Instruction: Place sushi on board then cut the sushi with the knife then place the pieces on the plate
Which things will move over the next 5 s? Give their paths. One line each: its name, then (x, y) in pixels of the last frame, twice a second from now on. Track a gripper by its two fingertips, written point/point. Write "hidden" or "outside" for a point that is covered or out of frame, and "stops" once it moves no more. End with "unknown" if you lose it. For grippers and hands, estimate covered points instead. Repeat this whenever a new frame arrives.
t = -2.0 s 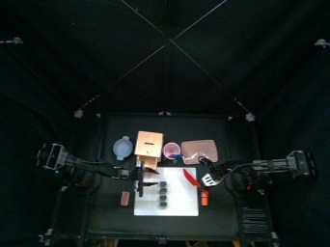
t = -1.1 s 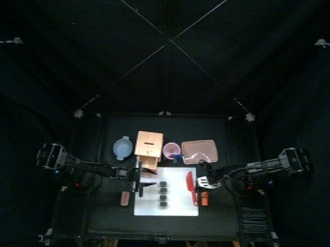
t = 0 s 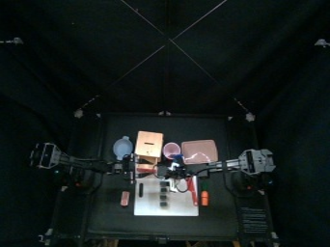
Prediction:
sushi roll piece: (163, 185) (163, 185) (172, 176) (182, 165) (193, 154) (194, 150) stops
robot's right gripper: (164, 186)/(165, 177) (161, 187)/(161, 178) (161, 186)/(162, 179) (177, 185)/(178, 179) (190, 155)/(193, 152) (188, 150)/(193, 149) (184, 157)/(191, 154) (173, 190)/(175, 181) (162, 191)/(164, 181) (163, 195)/(164, 184) (161, 195)/(163, 185)

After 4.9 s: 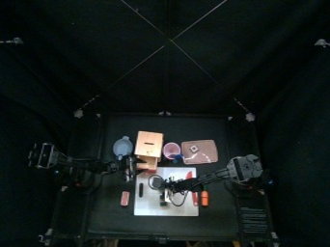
sushi roll piece: (163, 191) (174, 183) (185, 175) (193, 160) (190, 157) (188, 155) stops
robot's right gripper: (161, 196)/(163, 185) (159, 193)/(161, 184) (171, 185)/(172, 179) (189, 160)/(193, 157) (184, 154)/(190, 151) (187, 157)/(193, 152) (171, 191)/(174, 182) (160, 203)/(160, 193) (160, 202)/(160, 192) stops

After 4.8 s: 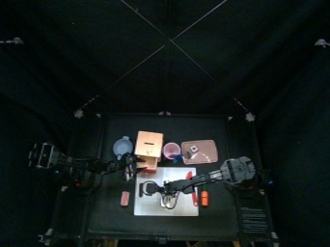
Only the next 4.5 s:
sushi roll piece: (163, 204) (163, 204) (163, 204) (163, 204) (163, 204) hidden hidden hidden hidden (207, 148)
robot's right gripper: (160, 201)/(161, 191) (161, 199)/(162, 191) (180, 178)/(184, 173) (197, 158)/(202, 155) (194, 153)/(202, 150) (179, 195)/(184, 186) (162, 212)/(163, 201) (161, 210)/(162, 199) (180, 186)/(183, 181) (202, 150)/(207, 148)

